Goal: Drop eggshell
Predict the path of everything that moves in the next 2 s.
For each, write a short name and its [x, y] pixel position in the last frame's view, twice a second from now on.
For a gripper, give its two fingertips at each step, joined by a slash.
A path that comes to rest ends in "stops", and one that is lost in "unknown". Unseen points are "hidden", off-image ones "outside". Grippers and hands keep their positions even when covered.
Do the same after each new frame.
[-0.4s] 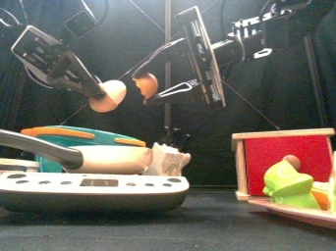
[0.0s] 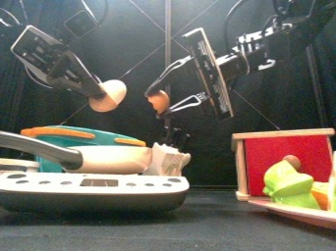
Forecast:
brown eggshell half: [160, 102] [165, 130] [171, 154] [171, 161] hidden
egg in half shell: [108, 95] [106, 98] [104, 100] stops
left gripper: [104, 96]/[106, 87] [102, 98]/[103, 89] [101, 100]/[102, 91] stops
right gripper: [146, 94]/[157, 117] [153, 126]/[165, 143] [161, 152]/[173, 164] [162, 160]/[174, 170] [159, 160]/[178, 173]

